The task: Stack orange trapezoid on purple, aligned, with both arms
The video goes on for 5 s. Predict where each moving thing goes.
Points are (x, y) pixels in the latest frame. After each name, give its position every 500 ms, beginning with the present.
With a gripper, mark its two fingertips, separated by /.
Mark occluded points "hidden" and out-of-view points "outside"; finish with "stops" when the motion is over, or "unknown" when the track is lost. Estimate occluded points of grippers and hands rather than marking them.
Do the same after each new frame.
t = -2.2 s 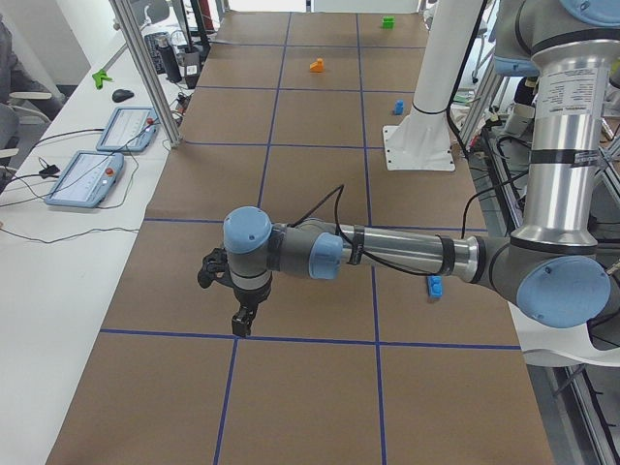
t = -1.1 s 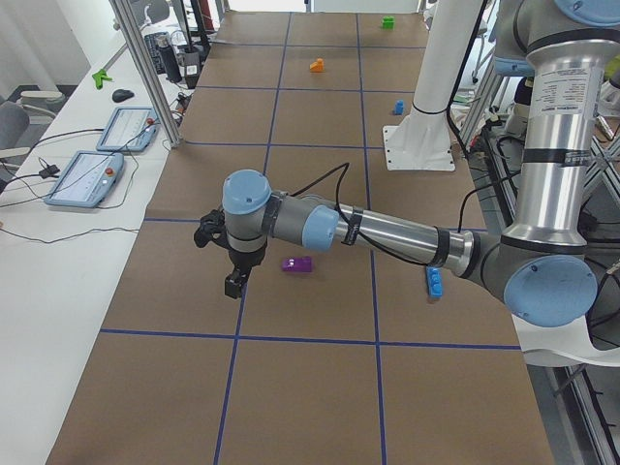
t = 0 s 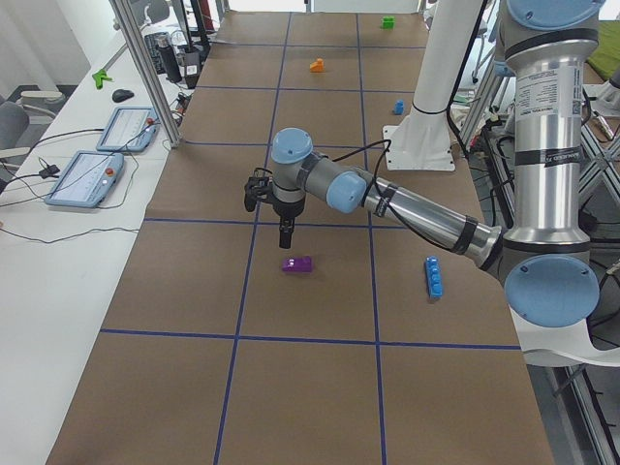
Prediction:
purple trapezoid block: (297, 264) (297, 264) (297, 264) (297, 264) (297, 264) (298, 262) (298, 258) (297, 218) (293, 190) (289, 163) (285, 136)
robot's left gripper: (286, 247)/(289, 220) (306, 255)/(306, 230) (308, 264)/(309, 241) (303, 268)/(305, 245) (298, 272)/(301, 249) (298, 275)/(300, 255) (301, 266)/(302, 257) (299, 225)/(301, 217) (288, 171)/(291, 164) (282, 142)/(286, 137) (284, 141)/(288, 136)

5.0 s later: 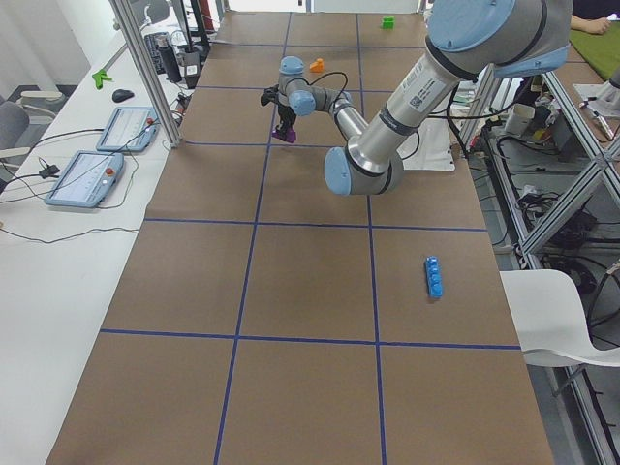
robot's left gripper: (284, 141)/(288, 136) (286, 146)/(290, 141) (284, 145)/(289, 139) (275, 144)/(286, 132) (264, 136)/(275, 121) (266, 143)/(276, 127) (267, 149)/(277, 132) stops
robot's right gripper: (301, 7)/(301, 1) (301, 7)/(301, 1) (301, 6)/(301, 1) (300, 6)/(300, 1) (299, 6)/(299, 1) (303, 19)/(303, 12) (315, 41)/(315, 33) (318, 58)/(318, 50) (318, 70)/(319, 60) (318, 72)/(319, 63) (319, 71)/(319, 66)

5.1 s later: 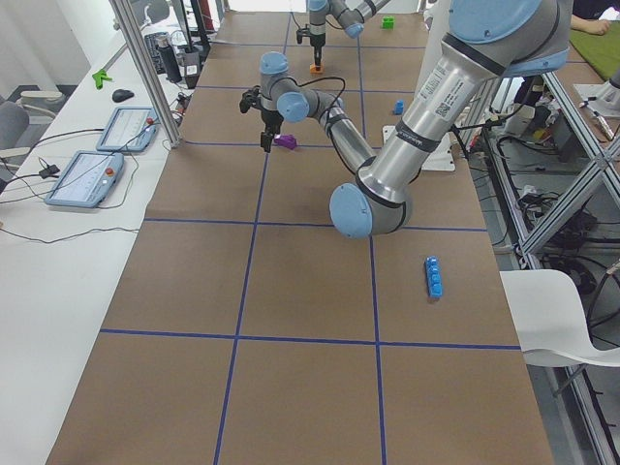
orange trapezoid block: (317, 66) (313, 61) (305, 76) (296, 92) (287, 109) (287, 118) (288, 126) stops
robot's left gripper: (268, 151)/(277, 135) (268, 151)/(277, 134) (261, 162)/(271, 146) (246, 196)/(259, 179) (239, 224)/(253, 205) stops
robot's right gripper: (319, 71)/(319, 67) (315, 67)/(316, 64) (302, 69)/(303, 66) (290, 86)/(292, 83) (285, 113)/(289, 109) (283, 122)/(288, 118) (285, 131)/(290, 126) stops

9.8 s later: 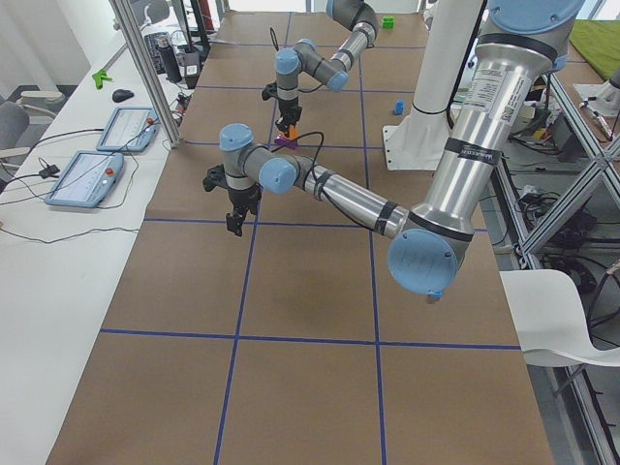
robot's left gripper: (239, 235)/(254, 215) (239, 235)/(254, 216) (239, 235)/(254, 215) (239, 235)/(254, 216) (239, 235)/(253, 215) (240, 240)/(254, 221) (246, 256)/(260, 236) (242, 272)/(255, 249) (237, 290)/(253, 265) (240, 326)/(259, 297) (251, 344)/(268, 312)
robot's right gripper: (288, 136)/(293, 132) (289, 137)/(293, 133) (288, 139)/(293, 135) (287, 140)/(294, 134) (281, 137)/(294, 127) (275, 115)/(287, 106) (272, 81)/(279, 72) (277, 54)/(278, 44) (291, 30)/(289, 21) (300, 21)/(299, 14) (299, 14)/(299, 8)

